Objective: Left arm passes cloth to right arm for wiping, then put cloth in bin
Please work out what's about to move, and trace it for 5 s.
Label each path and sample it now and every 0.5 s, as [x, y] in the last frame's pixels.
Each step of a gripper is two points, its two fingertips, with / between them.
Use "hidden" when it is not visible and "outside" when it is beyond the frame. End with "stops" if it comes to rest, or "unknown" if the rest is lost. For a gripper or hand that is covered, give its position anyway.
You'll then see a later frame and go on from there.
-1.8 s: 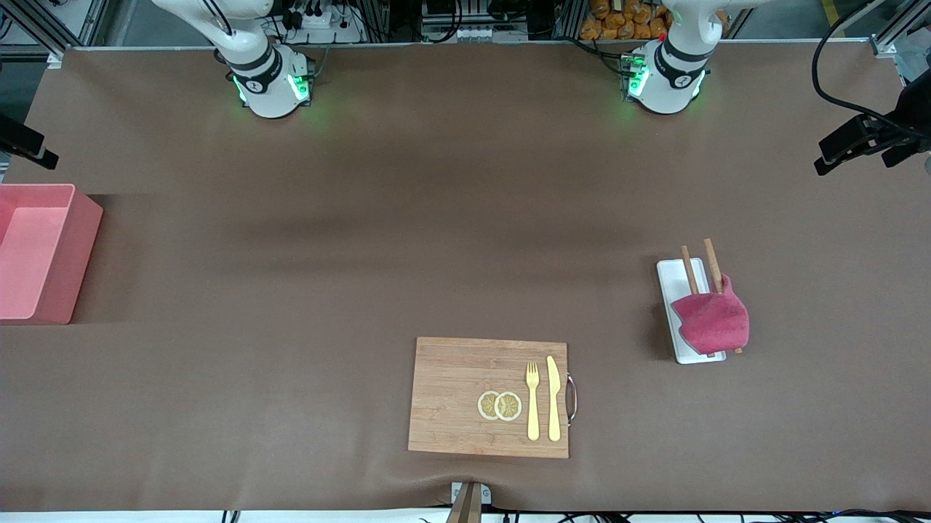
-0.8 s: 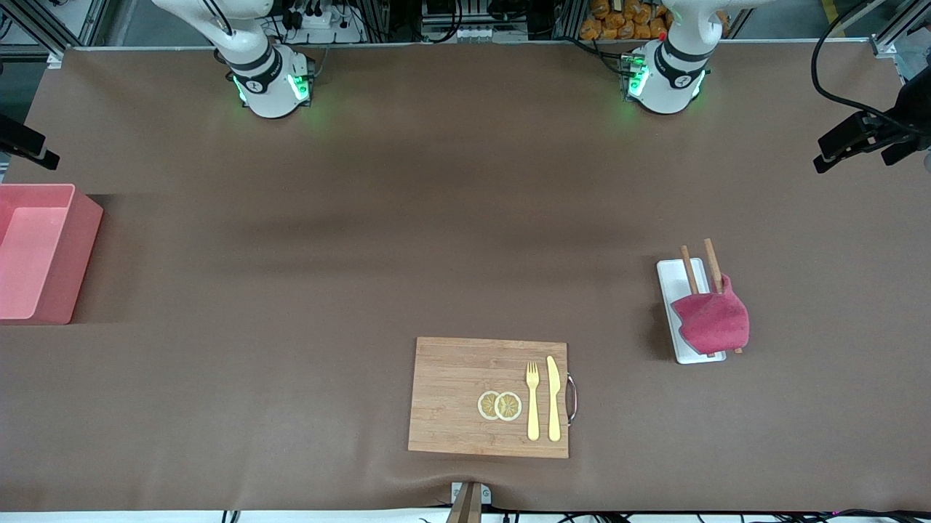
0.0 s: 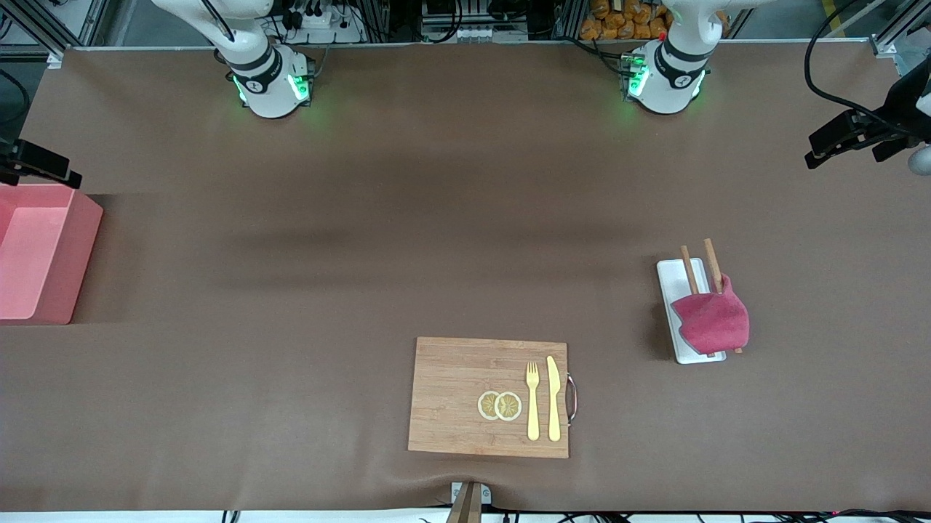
pink cloth: [711, 318] [711, 318] [711, 318] [711, 319] [710, 320] [699, 322] [672, 320] [559, 298] [457, 280] [410, 273] [391, 266]
robot's left gripper: [810, 163]/[873, 156] [789, 201]/[846, 194] [749, 265]/[799, 259] [717, 293]/[763, 290] [713, 296]/[738, 296] [721, 301]/[723, 301] [686, 300]/[688, 300] [570, 275]/[572, 274] [454, 262]/[455, 260] [400, 255]/[400, 254] [383, 250]/[384, 248]
robot's right gripper: [21, 180]/[78, 182] [37, 193]/[93, 195] [79, 228]/[133, 226] [119, 247]/[167, 244] [159, 236]/[198, 238] [170, 228]/[207, 234] [190, 219]/[227, 233] [209, 218]/[240, 240] [257, 239]/[289, 261] [318, 245]/[346, 277] [338, 239]/[363, 275]

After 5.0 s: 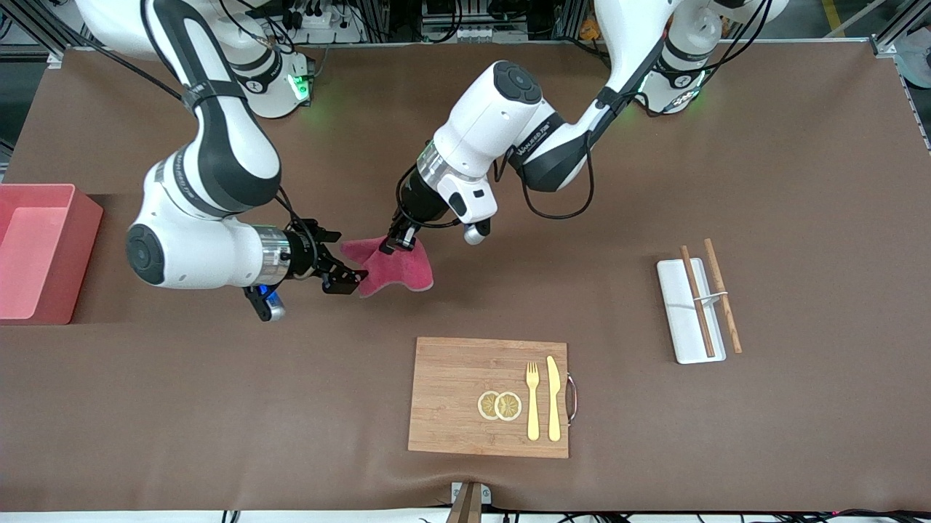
pink cloth: [390, 266] [394, 272] [398, 277] [398, 273] [397, 269] [351, 260] [346, 271] [242, 282] [144, 272] [115, 270] [162, 281]
robot's left gripper: [383, 250]/[383, 248] [381, 251]/[381, 249] [388, 261]/[389, 260] [387, 259]/[387, 257] [386, 257]/[386, 255] [405, 269]/[409, 240] [512, 263]/[527, 217] [667, 251]/[700, 214] [783, 257]/[830, 233] [847, 257]/[900, 240] [883, 241]/outside
robot's right gripper: [339, 238]/[364, 274] [341, 235]/[365, 270] [341, 226]/[364, 261] [369, 234]/[374, 242] [369, 239]/[370, 240] [354, 238]/[355, 239] [305, 245]/[306, 246] [184, 267]/[185, 268] [84, 255]/[85, 255] [35, 243]/[37, 243] [133, 272]/[134, 272]

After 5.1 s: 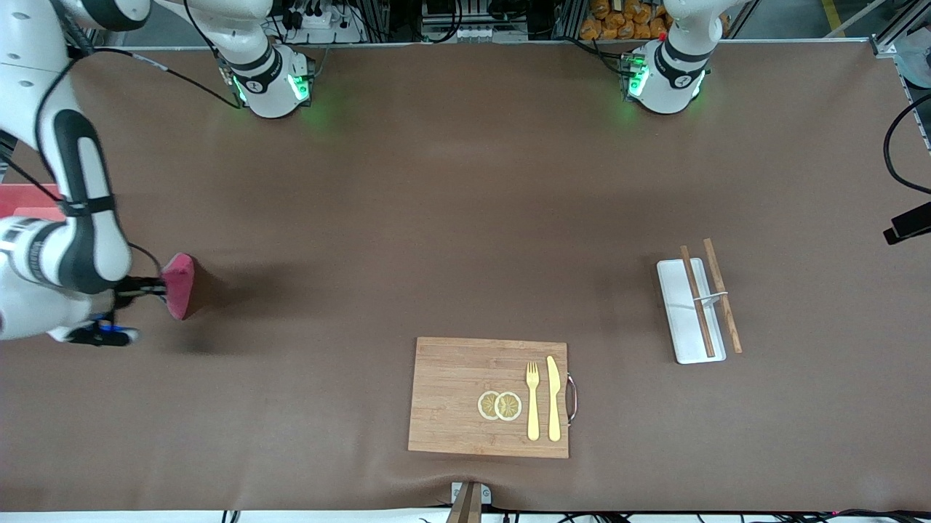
pink cloth: [179, 285] [272, 293] [337, 297] [368, 296] [263, 276] [142, 253] [52, 223] [13, 240] [26, 276] stops
robot's left gripper: [892, 238]/outside [886, 216]/outside [862, 185]/[929, 178] [866, 187]/outside [861, 185]/outside [866, 184]/outside [860, 189]/[930, 183] [845, 184]/[914, 180] [839, 189]/[909, 186] [837, 198]/[905, 196] [838, 198]/[907, 195]
robot's right gripper: [164, 280]/[165, 280] [268, 294]/[269, 295] [349, 285]/[350, 286] [349, 272]/[350, 272] [259, 238]/[260, 239] [105, 233]/[106, 233] outside outside outside outside/[51, 218] [21, 176]/[80, 175]

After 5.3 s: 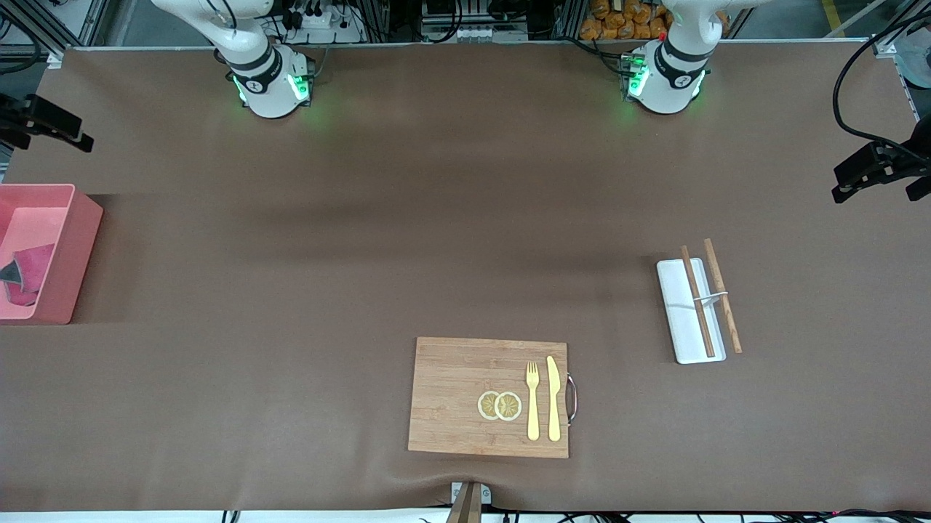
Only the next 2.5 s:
robot's left gripper: [838, 198]/[907, 195] [839, 198]/[908, 195] [839, 196]/[908, 193] [809, 188]/[877, 189] [792, 187]/[857, 188] [790, 183]/[854, 185]

